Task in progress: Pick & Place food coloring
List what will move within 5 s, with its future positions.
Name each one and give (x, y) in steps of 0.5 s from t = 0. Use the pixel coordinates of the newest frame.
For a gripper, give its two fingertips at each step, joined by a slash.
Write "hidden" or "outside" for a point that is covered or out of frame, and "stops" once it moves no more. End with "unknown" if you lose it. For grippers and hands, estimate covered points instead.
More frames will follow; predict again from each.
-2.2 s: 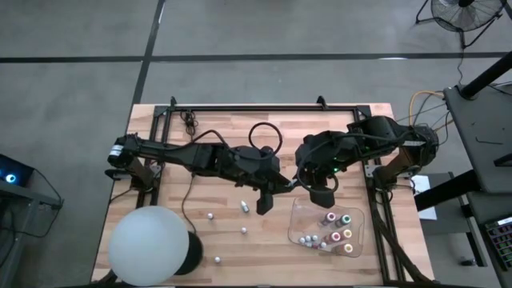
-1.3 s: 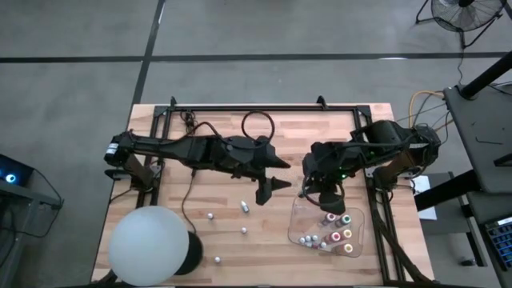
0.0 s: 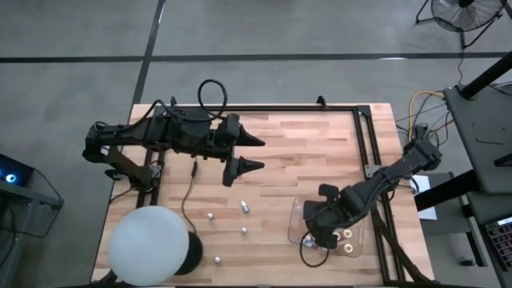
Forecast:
right gripper: (310, 222)/(313, 226) (313, 228)/(315, 232) (314, 230)/(317, 235) stops

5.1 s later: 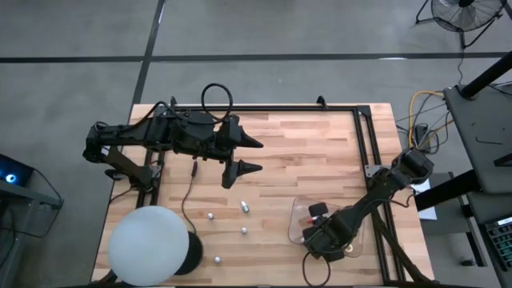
left gripper: (264, 146)/(262, 167) (254, 138)/(259, 155) (245, 123)/(252, 135) (241, 128)/(248, 137) (239, 147)/(246, 152) (237, 158)/(245, 160) (235, 164)/(244, 164) (234, 170)/(243, 167) stops
right gripper: (315, 232)/(318, 238) (314, 227)/(318, 238) (316, 214)/(320, 229) (315, 202)/(318, 218) (309, 194)/(314, 210) (307, 190)/(312, 208) stops

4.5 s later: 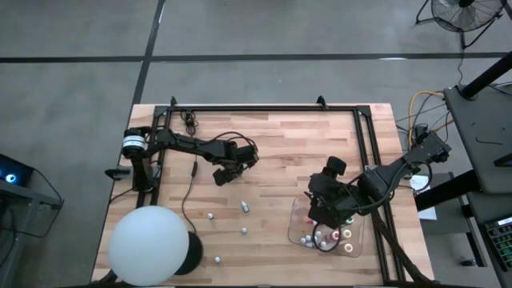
small food coloring bottle with white cap: hidden hidden hidden hidden (276, 158) (281, 167) (284, 178) (282, 184) stops
left gripper: (234, 173)/(244, 169) (234, 173)/(242, 169) (235, 172)/(241, 170) (243, 166)/(249, 165) (264, 159)/(268, 161) (279, 165)/(282, 170) (282, 176)/(283, 182) (281, 182)/(281, 188) stops
right gripper: (304, 192)/(310, 210) (304, 192)/(310, 210) (304, 192)/(309, 210) (304, 193)/(310, 211) (307, 184)/(307, 201) (312, 165)/(311, 183) (303, 162)/(302, 180) (285, 171)/(284, 188) (281, 179)/(281, 195) (281, 183)/(282, 190) (283, 183)/(283, 190)

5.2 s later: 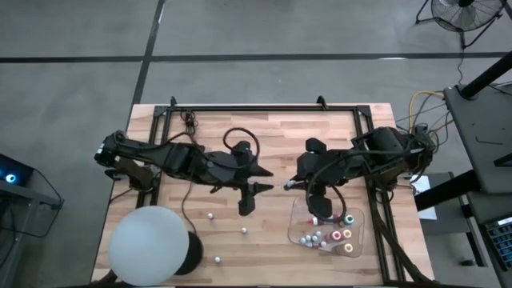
small food coloring bottle with white cap: (290, 185) (302, 198) hidden hidden hidden hidden hidden hidden hidden hidden hidden
left gripper: (274, 174)/(274, 186) (257, 152)/(260, 174) (248, 142)/(251, 166) (245, 141)/(249, 165) (245, 141)/(248, 165) (244, 141)/(248, 165) (244, 142)/(247, 166) (242, 140)/(246, 164) (242, 140)/(245, 164) (242, 140)/(245, 164) (233, 141)/(241, 158)
right gripper: (290, 182)/(290, 188) (302, 196)/(302, 201) (307, 216)/(308, 221) (307, 225)/(310, 230) (307, 227)/(311, 232) (307, 228)/(311, 233) (307, 229)/(312, 233) (307, 230)/(312, 234) (307, 230)/(312, 234) (306, 229)/(314, 236) (305, 226)/(313, 236)

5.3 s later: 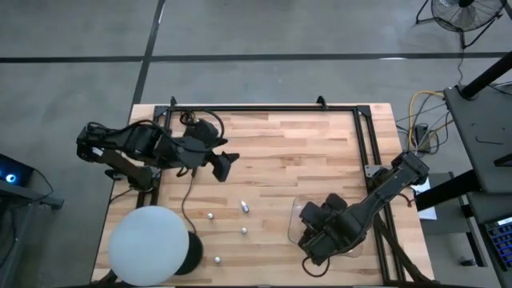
left gripper: (228, 141)/(239, 155) (233, 161)/(245, 170) (238, 182)/(251, 184) (241, 199)/(254, 197) (239, 207)/(252, 203) (239, 208)/(251, 204) (239, 209)/(250, 205) (240, 209)/(249, 205) (242, 208)/(248, 206) (243, 207)/(249, 204) (248, 198)/(253, 197)
right gripper: (305, 225)/(312, 235) (305, 222)/(312, 233) (306, 219)/(313, 230) (306, 217)/(313, 229) (306, 217)/(313, 229) (306, 217)/(313, 229) (306, 217)/(313, 229) (306, 217)/(313, 229) (306, 217)/(313, 229) (307, 216)/(313, 229) (308, 211)/(313, 226)

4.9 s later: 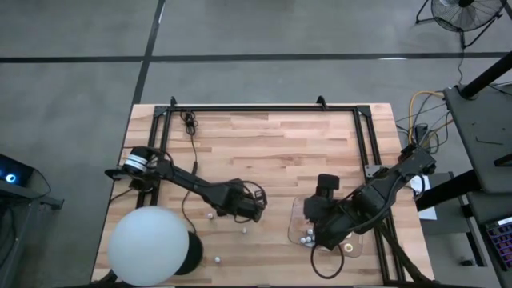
small food coloring bottle with white cap: hidden (258, 185) (266, 173) (271, 169) (275, 165) (275, 166) (273, 169) (272, 173) stops
left gripper: (246, 201)/(251, 199) (255, 186)/(261, 188) (263, 173)/(267, 177) (268, 168)/(272, 173) (272, 165)/(275, 170) (272, 165)/(276, 170) (271, 169)/(273, 174) (269, 172)/(272, 178) stops
right gripper: (307, 215)/(313, 228) (309, 194)/(310, 215) (300, 173)/(299, 192) (288, 160)/(287, 178) (279, 150)/(278, 168) (279, 155)/(278, 173) (275, 162)/(274, 179) (274, 164)/(274, 180) (272, 167)/(273, 179) (270, 171)/(271, 178) (270, 172)/(271, 178)

